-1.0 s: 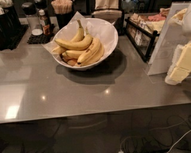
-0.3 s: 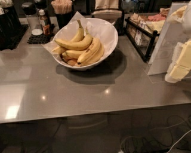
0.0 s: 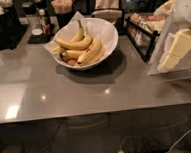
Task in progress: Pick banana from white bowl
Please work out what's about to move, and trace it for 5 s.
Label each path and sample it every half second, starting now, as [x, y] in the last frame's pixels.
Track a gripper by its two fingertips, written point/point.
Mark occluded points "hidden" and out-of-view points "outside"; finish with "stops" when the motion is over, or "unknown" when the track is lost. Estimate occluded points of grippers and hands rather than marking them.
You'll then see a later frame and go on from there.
robot gripper: [155, 14]/[161, 70] [125, 9]/[141, 57] [110, 9]/[130, 53] [96, 15]/[117, 55] [85, 23]/[105, 59] [85, 26]/[103, 57] [85, 35]/[93, 52] [82, 42]/[89, 53] [79, 45]/[89, 62] [78, 49]/[88, 63] [78, 51]/[85, 62]

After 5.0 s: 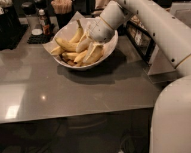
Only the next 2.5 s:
spotted yellow banana: [88, 52] [91, 50] [96, 44] [96, 33] [95, 26] [97, 28]
robot gripper: [78, 51]/[85, 62] [83, 47]/[88, 57] [90, 36]/[93, 47] [94, 20]/[97, 35] [96, 12]/[99, 28] [98, 13]/[100, 31]

